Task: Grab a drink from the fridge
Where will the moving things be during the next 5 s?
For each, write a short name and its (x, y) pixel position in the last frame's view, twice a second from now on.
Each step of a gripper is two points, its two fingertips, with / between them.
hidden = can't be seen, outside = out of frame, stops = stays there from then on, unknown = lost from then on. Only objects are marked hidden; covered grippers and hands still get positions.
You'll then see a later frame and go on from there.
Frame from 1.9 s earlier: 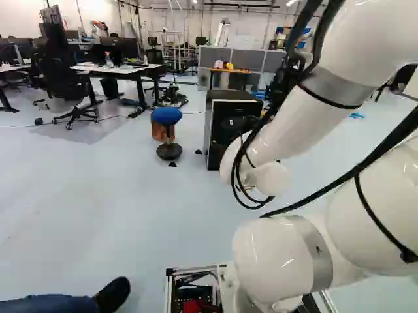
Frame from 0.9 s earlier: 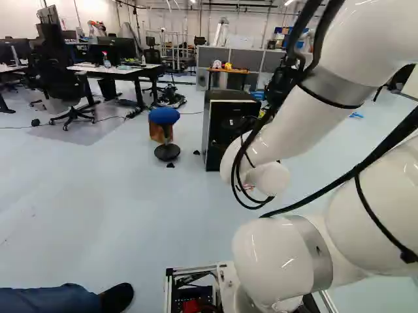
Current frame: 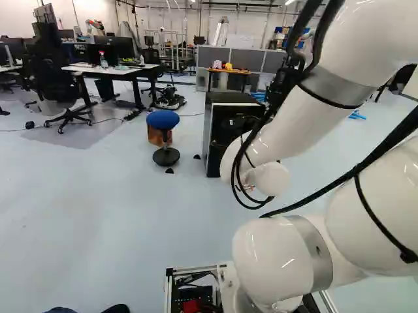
black mini fridge door: (233, 142) (236, 147) (240, 153) (243, 158) (244, 163) (243, 168) (243, 172) (243, 175) stops

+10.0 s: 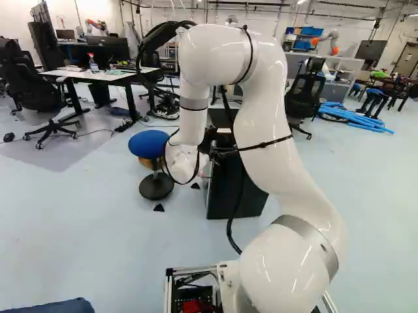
black mini fridge door: (242, 177) (242, 177) (242, 177) (244, 181) (245, 184) (247, 187) (248, 189) (249, 191) (251, 194) (257, 200) (264, 203)
robot's right gripper: (214, 135)/(236, 144) (216, 134)/(237, 144) (217, 134)/(238, 144) (220, 136)/(241, 147) (219, 141)/(242, 151) (222, 142)/(245, 153) (228, 144)/(251, 156) (235, 149)/(259, 162) (244, 155)/(269, 171) (257, 162)/(282, 181) (271, 169)/(292, 195)

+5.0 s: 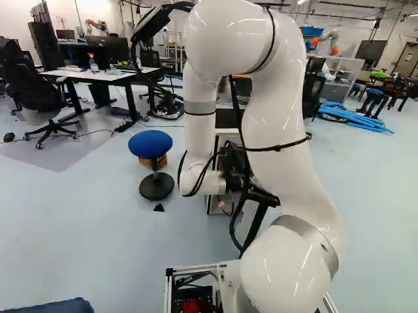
black mini fridge door: (264, 203) (270, 206) (276, 207) (282, 208) (288, 208) (294, 207) (300, 205) (306, 202) (310, 199) (312, 197) (313, 196)
robot's right gripper: (271, 169)/(292, 195) (281, 174)/(296, 203) (288, 175)/(299, 205) (296, 178)/(300, 207) (305, 178)/(303, 206) (315, 179)/(307, 205) (324, 179)/(312, 203) (332, 176)/(319, 199) (339, 172)/(326, 195) (344, 169)/(331, 191) (341, 165)/(335, 190)

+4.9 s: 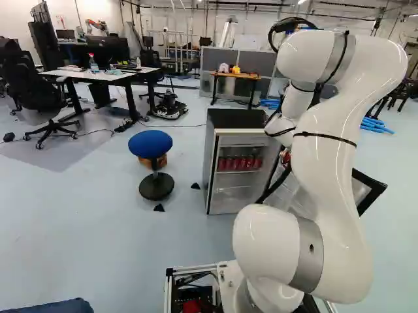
robot's right gripper: (342, 166)/(334, 190) (335, 159)/(339, 186) (323, 153)/(337, 178) (307, 148)/(329, 170) (289, 144)/(315, 164) (272, 141)/(300, 156) (257, 139)/(284, 148) (241, 145)/(267, 150) (230, 155)/(254, 156) (228, 161)/(252, 162) (227, 166)/(250, 168)

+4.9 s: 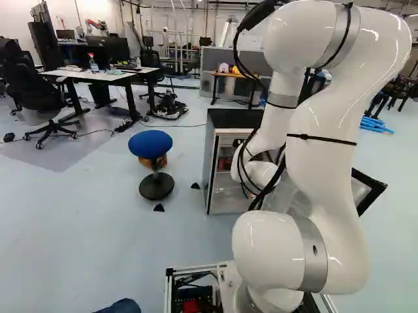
robot's right gripper: (227, 165)/(251, 166) (227, 170)/(250, 172) (226, 172)/(249, 174) (226, 175)/(248, 177) (226, 178)/(247, 180) (225, 176)/(246, 178) (225, 175)/(245, 176) (222, 175)/(241, 175) (220, 172)/(238, 171) (219, 171)/(236, 168) (219, 170)/(236, 168)

